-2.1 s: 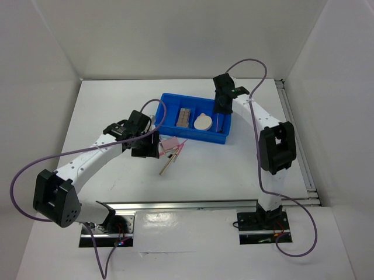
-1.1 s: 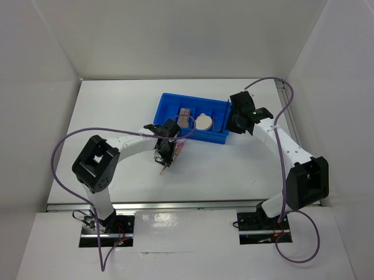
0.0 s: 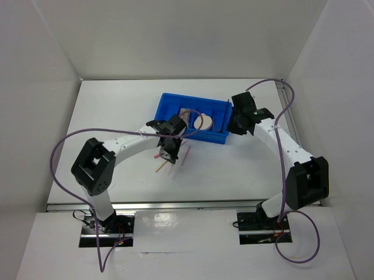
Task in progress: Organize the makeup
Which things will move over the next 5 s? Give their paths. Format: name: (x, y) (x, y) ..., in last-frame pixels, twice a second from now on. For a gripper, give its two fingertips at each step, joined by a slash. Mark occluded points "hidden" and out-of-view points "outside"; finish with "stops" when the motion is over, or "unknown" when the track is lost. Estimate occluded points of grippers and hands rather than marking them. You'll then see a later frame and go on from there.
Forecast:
white slim makeup brush: (175, 159) (209, 128) (223, 120) (224, 120) (222, 116) (220, 119) hidden hidden hidden hidden hidden
left gripper: (171, 162)/(175, 163) (206, 129)/(209, 130) (221, 120)/(224, 121) (222, 120)/(225, 121) (220, 116)/(223, 117) (216, 116)/(226, 116) (183, 113)/(196, 112) (144, 124)/(156, 122) (134, 129)/(145, 125) (132, 129)/(143, 125) (132, 133)/(143, 129)
right gripper: (227, 131)/(240, 135) (237, 139)/(250, 145) (243, 145)/(257, 153) (244, 147)/(259, 156) (244, 148)/(259, 157) (244, 148)/(259, 157) (226, 151)/(241, 158) (189, 163)/(204, 164) (176, 158)/(191, 159) (176, 156)/(191, 157) (178, 155)/(193, 156)

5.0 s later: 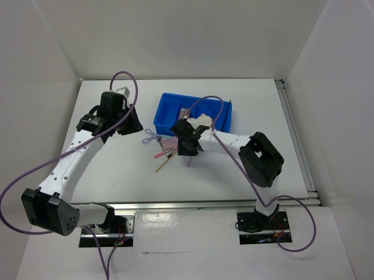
short pink brush: (191, 157) (191, 157) (193, 157) (197, 151) (215, 128) (221, 121) (217, 124) stops
gold makeup pencil: (167, 160) (167, 160) (167, 160) (167, 160) (167, 160) (167, 160) (167, 160) (171, 156) (183, 147) (202, 129) (219, 118)
lavender eyelash curler: (152, 137) (152, 137) (152, 137) (152, 137) hidden hidden hidden hidden hidden (142, 137) hidden
mint green eyebrow razor: (163, 138) (163, 138) (163, 138) (163, 138) (163, 138) (163, 138) hidden hidden hidden (148, 135) hidden
silver tweezers: (162, 148) (162, 148) (162, 148) (162, 148) (162, 148) hidden hidden (150, 152) (148, 152) (148, 152) hidden
pink square compact: (170, 143) (170, 143) (170, 143) (170, 143) (170, 143) (170, 143) (170, 143) hidden (160, 143) stops
left gripper: (131, 133)/(143, 129) (129, 139)/(141, 136) (129, 139)/(141, 136) (133, 141)/(145, 139) (149, 150)/(163, 152) (152, 161)/(166, 164) (157, 164)/(164, 166) (166, 163)/(169, 164) (177, 153)/(180, 154) (197, 136)/(200, 137) (215, 125)/(218, 125)
right gripper: (178, 155)/(193, 156) (183, 156)/(201, 159) (190, 158)/(197, 159) (195, 152)/(199, 153) (212, 129)/(217, 130) (219, 118)/(226, 119) (226, 113)/(239, 117) (233, 116)/(246, 121) (237, 119)/(250, 125) (244, 124)/(257, 131) (247, 131)/(261, 139)

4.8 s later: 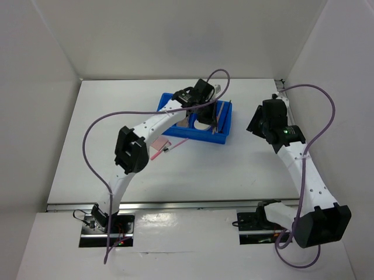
lavender eyelash curler: hidden hidden hidden (142, 137) (142, 137) (142, 137) (144, 138) (145, 138) (138, 127) (145, 113) (163, 111)
left gripper: (214, 125)/(217, 126) (216, 124)/(220, 124) (215, 123)/(223, 123) (194, 120)/(207, 119) (135, 142)/(152, 135) (137, 148)/(152, 140) (143, 143)/(151, 139) (145, 141)/(149, 139) (138, 130)/(142, 128) (146, 116)/(150, 115) (162, 112)/(167, 112)
right gripper: (247, 129)/(260, 137) (247, 133)/(261, 141) (248, 137)/(263, 145) (248, 137)/(262, 145) (245, 137)/(260, 145) stops

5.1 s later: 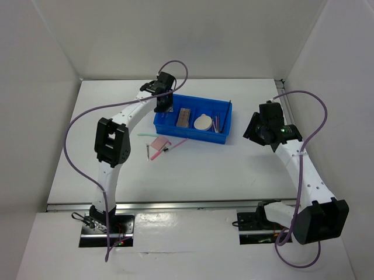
mint green eyebrow razor: (148, 135) (148, 135) (148, 135) (148, 135) (147, 137) (142, 140) (131, 139) (130, 128) (149, 115) (170, 114) (174, 118)
left gripper: (164, 112)/(169, 111) (158, 107)/(169, 106) (130, 138)/(143, 132) (136, 139)/(146, 132) (138, 138)/(144, 134) (134, 137)/(138, 135) (126, 136)/(129, 134) (125, 123)/(128, 122) (146, 109)/(149, 108) (160, 103)/(168, 102) (147, 127)/(159, 125)

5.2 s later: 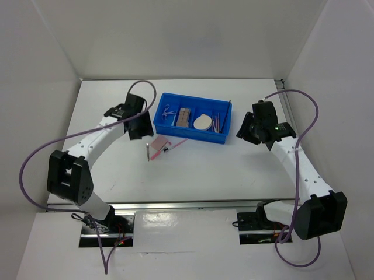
silver tweezers: (148, 152) (148, 152) (146, 145) (147, 119) hidden hidden hidden hidden hidden hidden hidden
thick pink makeup brush: (161, 151) (161, 151) (161, 151) (161, 151) (161, 151) (161, 151) (161, 151) (161, 151) (161, 149) (169, 142) (202, 118)
left gripper: (141, 139)/(153, 136) (143, 154)/(154, 151) (144, 147)/(149, 146) (146, 119)/(150, 119) (156, 112)/(164, 110) (164, 110)/(177, 108) (150, 135)/(162, 135) (153, 152)/(162, 152) (158, 154)/(162, 154) (165, 146)/(170, 147) (197, 120)/(202, 121)
right gripper: (236, 136)/(252, 144) (236, 136)/(252, 144) (236, 136)/(252, 145) (236, 137)/(252, 146) (236, 138)/(252, 146) (236, 138)/(252, 146) (235, 138)/(251, 147) (232, 139)/(249, 147) (233, 139)/(249, 147) (233, 140)/(249, 149) (236, 143)/(252, 153)

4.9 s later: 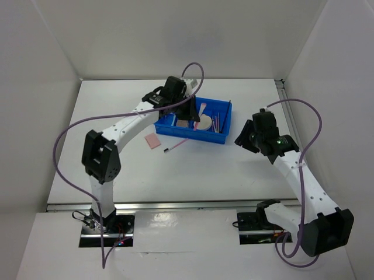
thick pink makeup brush: (199, 117) (211, 122) (220, 127) stops
pink brow brush with black bristles: (176, 145) (176, 145) (176, 145) (176, 145) hidden (175, 146) (175, 146) (175, 147) (174, 149) (174, 158) (207, 123)
left gripper: (195, 121)/(199, 121) (205, 118)/(214, 118) (208, 120)/(220, 120) (175, 145)/(187, 148) (170, 148)/(180, 152) (170, 148)/(179, 152) (146, 145)/(157, 145) (117, 144)/(129, 138) (116, 146)/(128, 140) (116, 147)/(127, 141) (121, 148)/(133, 142)
right gripper: (235, 142)/(251, 152) (238, 146)/(254, 157) (240, 150)/(257, 161) (238, 148)/(254, 159) (236, 147)/(253, 158) (236, 147)/(252, 157) (201, 150)/(215, 150) (172, 152)/(184, 148) (175, 156)/(181, 153) (176, 165)/(180, 163) (205, 131)/(210, 131)

